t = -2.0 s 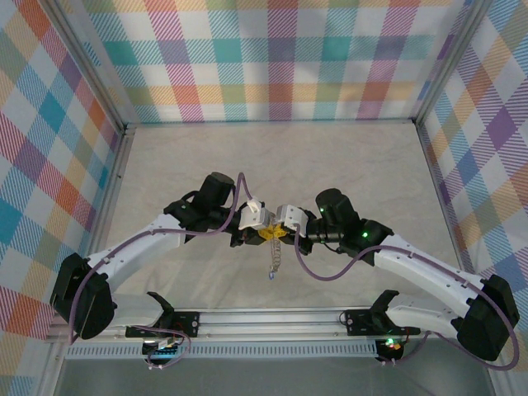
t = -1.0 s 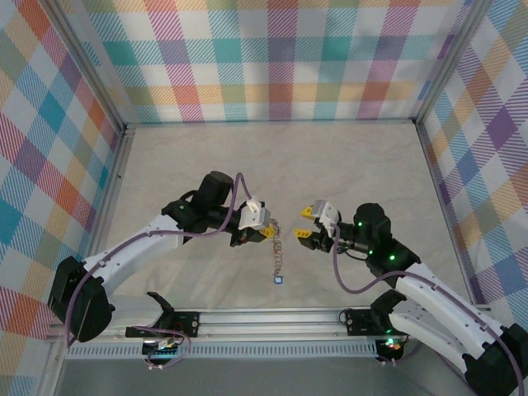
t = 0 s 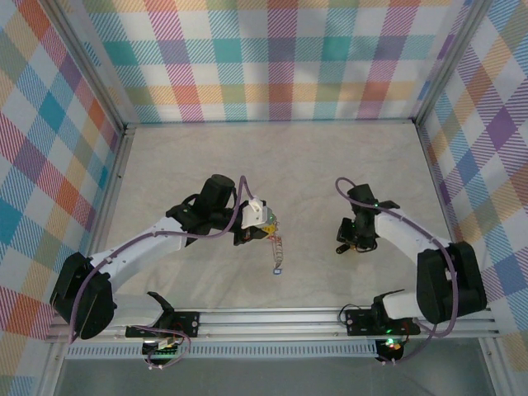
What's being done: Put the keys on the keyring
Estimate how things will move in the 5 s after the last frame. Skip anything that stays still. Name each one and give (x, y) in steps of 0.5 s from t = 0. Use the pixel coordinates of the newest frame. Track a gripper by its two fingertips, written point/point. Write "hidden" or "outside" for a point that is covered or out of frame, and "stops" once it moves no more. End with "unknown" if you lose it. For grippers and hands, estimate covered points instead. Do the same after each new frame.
key with blue tag: (277, 271) (275, 271) (275, 270) (273, 272) (273, 273) (273, 273) (273, 274) (273, 275) (270, 275) stops
key with black tag: (346, 247) (346, 247) (346, 247) (349, 248) (351, 248) (351, 248) (351, 248) (351, 248) (336, 247) (322, 245) (322, 245)
robot's right gripper: (342, 240)/(353, 243) (343, 238)/(350, 238) (348, 238)/(355, 239) (347, 245)/(353, 246) (349, 241)/(356, 243) (350, 241)/(354, 242) (350, 242)/(355, 243) (352, 242)/(353, 242) (330, 238)/(330, 238) (322, 236)/(330, 237) (323, 236)/(327, 236)

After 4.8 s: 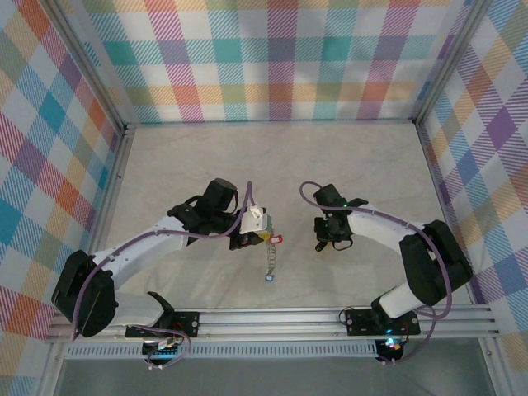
large metal keyring: (271, 243) (271, 243) (271, 243) (271, 242) (271, 240) (270, 239) (269, 237) (267, 236) stops
key with blue tag: (269, 277) (268, 278) (269, 277) (270, 275) (270, 272) (270, 270) (266, 269) (262, 268) stops
key with red tag: (276, 239) (276, 239) (276, 239) (273, 239) (269, 239) (266, 238) stops
key with black tag: (322, 245) (322, 245) (321, 245) (306, 242) (291, 239) (278, 236) (276, 236) (274, 236) (273, 235) stops
robot's left gripper: (268, 237)/(268, 237) (268, 237)/(268, 237) (268, 237)/(268, 237) (267, 228)/(267, 228) (267, 229)/(267, 229) (268, 229)/(268, 229) (267, 228)/(267, 229) (265, 226)/(265, 226) stops
robot's right gripper: (322, 235)/(327, 235) (324, 237)/(329, 237) (327, 238)/(328, 238) (296, 225)/(296, 225) (284, 234)/(284, 234) (275, 230)/(275, 230) (272, 229)/(272, 228) (272, 232)/(272, 232) (272, 229)/(272, 229) (271, 227)/(271, 227) (269, 226)/(269, 226)

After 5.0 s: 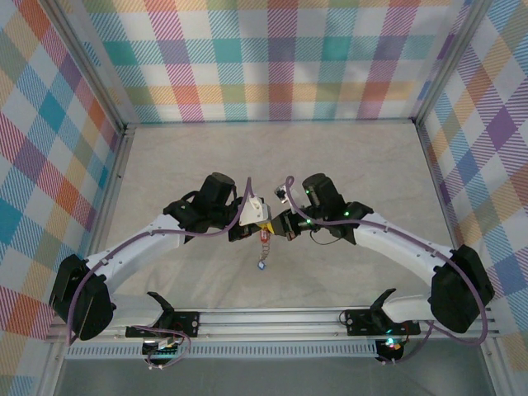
large metal keyring: (266, 233) (266, 232) (267, 230) (271, 236) (273, 241) (272, 241) (273, 241) (274, 241) (270, 239) (273, 242) (275, 243)
key with blue tag: (262, 265) (265, 264) (264, 261) (270, 263) (274, 272) (272, 277) (273, 278) (273, 276) (255, 273) (265, 276) (273, 277)
key with red tag: (264, 235) (265, 234) (266, 231) (262, 236) (270, 233) (276, 233) (276, 238) stops
key with black tag: (271, 232) (273, 231) (274, 231) hidden hidden hidden hidden hidden hidden hidden (280, 241)
robot's left gripper: (264, 224)/(264, 224) (265, 223)/(265, 223) (266, 223)/(266, 223) (268, 224)/(268, 224) (271, 229)/(271, 230) (272, 231)/(272, 231) stops
robot's right gripper: (269, 226)/(269, 226) (270, 224)/(270, 224) (272, 225)/(272, 225) (279, 222)/(282, 217) (287, 230)/(288, 227) (277, 237)/(277, 234) stops

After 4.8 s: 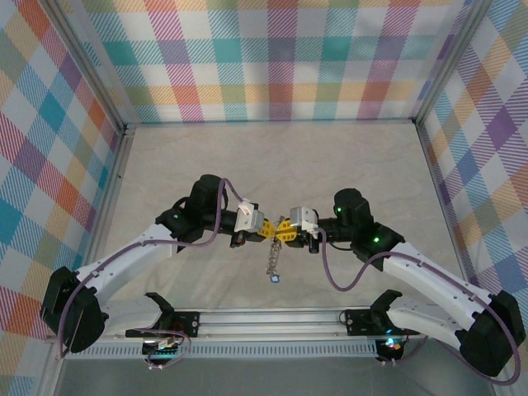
key with blue tag: (275, 278) (270, 275) (268, 273) (278, 275) (276, 276) (267, 276) (259, 276) (262, 273) (271, 273) stops

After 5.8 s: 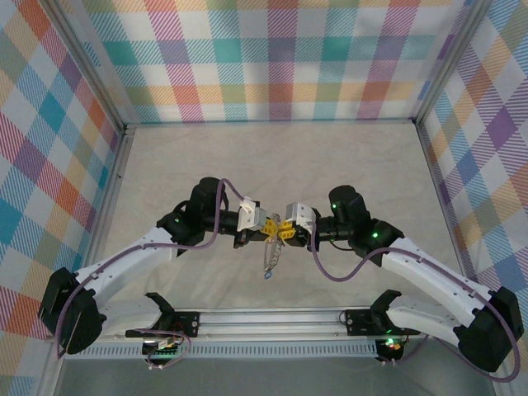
key with blue tag: (267, 275) (253, 269) (262, 267) (264, 271) (265, 273) (266, 275) (265, 275) (261, 272) (259, 270) (265, 270) (262, 277)
key with red tag: (275, 238) (285, 243) (277, 239) (276, 241) (276, 240) (275, 240) (274, 239) (274, 239) (273, 238) (273, 238) (275, 248)

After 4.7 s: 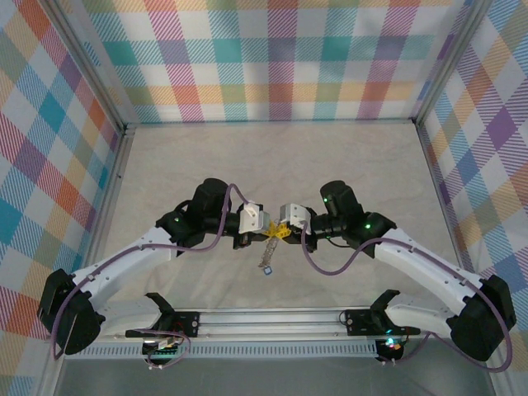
key with blue tag: (267, 271) (258, 280) (270, 275) (282, 269) (275, 274) (271, 273) (266, 268) (261, 263) (260, 264) (262, 267) (265, 270)
key with red tag: (273, 238) (276, 255) (279, 247) (283, 239) (282, 240) (283, 239) (280, 238) (277, 237) (275, 238) stops
robot's right gripper: (278, 233)/(278, 233) (284, 230)/(284, 229) (287, 232)/(287, 225) (288, 232)/(288, 222) (284, 228)/(285, 221) (284, 229)/(284, 228) (282, 230)/(283, 229) (279, 227)/(279, 226) (278, 230)/(279, 224) (281, 228)/(282, 221) (281, 226)/(281, 226)

